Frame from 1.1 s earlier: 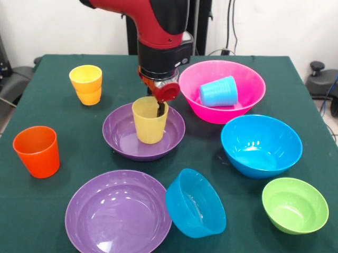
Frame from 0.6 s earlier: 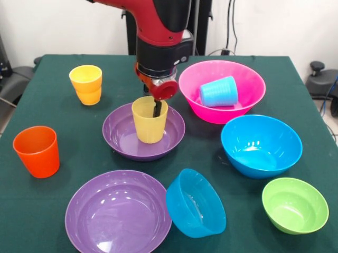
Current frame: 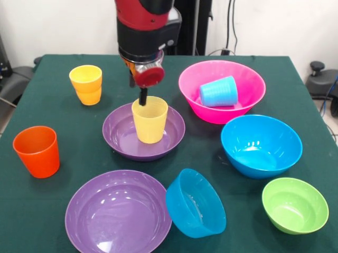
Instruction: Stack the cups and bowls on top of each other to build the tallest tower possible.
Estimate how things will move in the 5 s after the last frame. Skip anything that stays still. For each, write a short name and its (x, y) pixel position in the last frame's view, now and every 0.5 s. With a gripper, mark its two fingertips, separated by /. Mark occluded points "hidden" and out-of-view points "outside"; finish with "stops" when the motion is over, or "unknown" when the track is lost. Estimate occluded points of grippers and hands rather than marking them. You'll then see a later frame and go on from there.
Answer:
gripper: (142, 106)/(135, 92) (133, 91)/(126, 76) (125, 94)/(117, 79) (135, 121)/(127, 105) (155, 150)/(144, 132) (174, 170)/(162, 152) (171, 173)/(159, 155) (161, 172)/(151, 154) (158, 174)/(149, 155) (157, 175)/(151, 156) (150, 174)/(146, 154)

